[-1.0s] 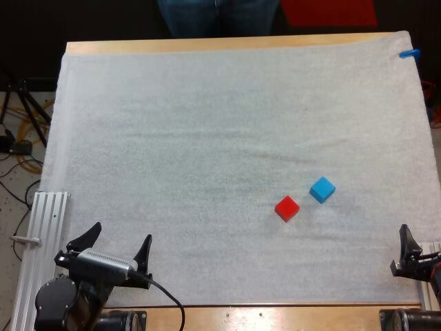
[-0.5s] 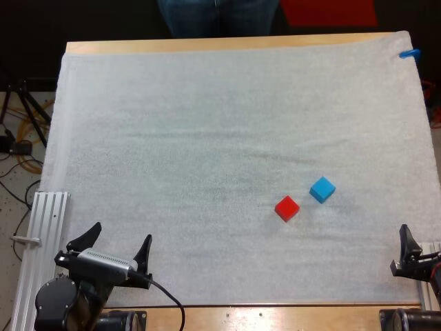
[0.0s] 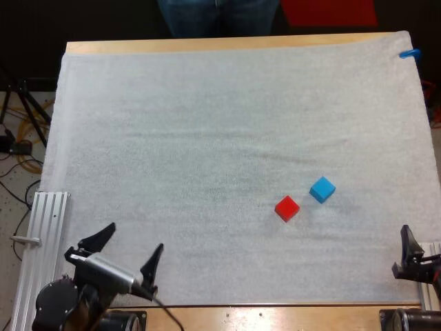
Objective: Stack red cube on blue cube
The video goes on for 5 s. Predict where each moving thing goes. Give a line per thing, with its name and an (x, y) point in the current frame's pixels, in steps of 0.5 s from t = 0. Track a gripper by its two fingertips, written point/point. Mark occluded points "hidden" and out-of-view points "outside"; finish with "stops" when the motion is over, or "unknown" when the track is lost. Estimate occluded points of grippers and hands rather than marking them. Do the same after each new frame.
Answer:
red cube: (287, 208) (287, 208) (287, 208) (287, 208) (287, 208) (287, 208) (287, 206) (290, 199) (307, 190) (323, 180) (327, 178)
robot's left gripper: (117, 229)/(159, 247) (151, 228)/(184, 265) (167, 230)/(196, 270) stops
robot's right gripper: (405, 231)/outside (400, 216)/outside (366, 206)/(402, 182) (308, 200)/(333, 172) (286, 200)/(305, 174) (281, 211)/(298, 187) (282, 216)/(297, 196) (287, 197)/(297, 184) (309, 176)/(322, 163) (326, 176)/(341, 164) (320, 179)/(334, 168)

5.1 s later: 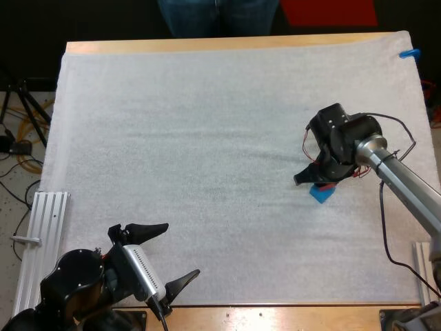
robot's left gripper: (167, 230)/(196, 270) (167, 230)/(196, 270) (167, 230)/(196, 270) (168, 229)/(196, 269) (152, 188)/(191, 220) (77, 145)/(131, 157) (83, 188)/(134, 199) (72, 248)/(128, 264) (87, 247)/(138, 263) (105, 229)/(150, 241) (107, 228)/(151, 241)
robot's right gripper: (319, 181)/(334, 171) (318, 183)/(334, 175) (312, 186)/(340, 171) (320, 161)/(351, 143) (351, 138)/(389, 121) (416, 125)/outside (419, 188)/outside (418, 239)/outside (403, 238)/outside (394, 229)/(440, 216) (392, 232)/(438, 220)

